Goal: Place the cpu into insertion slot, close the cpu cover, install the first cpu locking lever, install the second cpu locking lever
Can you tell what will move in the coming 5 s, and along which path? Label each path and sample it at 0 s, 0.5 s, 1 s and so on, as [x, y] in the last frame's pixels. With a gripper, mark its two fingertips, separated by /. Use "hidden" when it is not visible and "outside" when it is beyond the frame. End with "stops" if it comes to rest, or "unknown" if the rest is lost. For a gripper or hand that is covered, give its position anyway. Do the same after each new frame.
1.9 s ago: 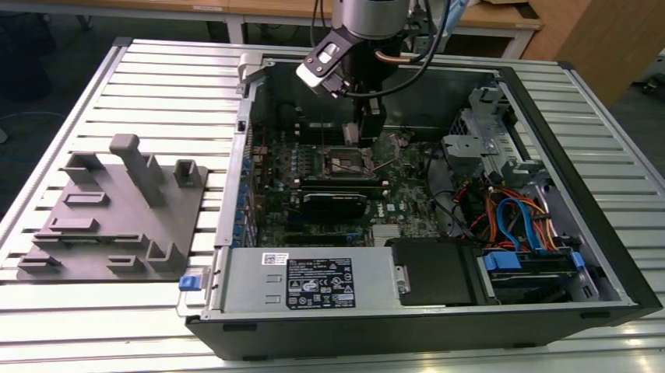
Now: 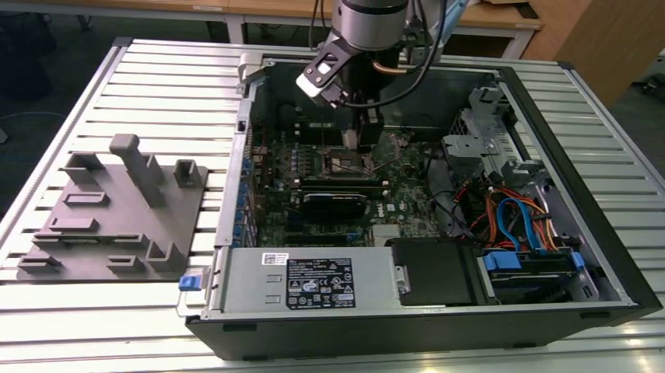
gripper: [361, 159]/[357, 139] [360, 161]/[356, 141] [359, 162]/[355, 143] [357, 164]/[354, 144] [356, 165]/[353, 146] [355, 165]/[352, 146] stops

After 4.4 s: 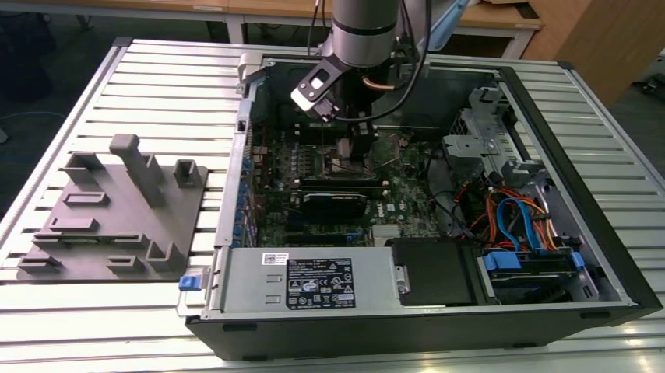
gripper: [354, 167]/[351, 147] [353, 169]/[350, 150] [353, 171]/[349, 152] [352, 173]/[349, 154] [350, 174]/[348, 155] [349, 176]/[347, 157] stops

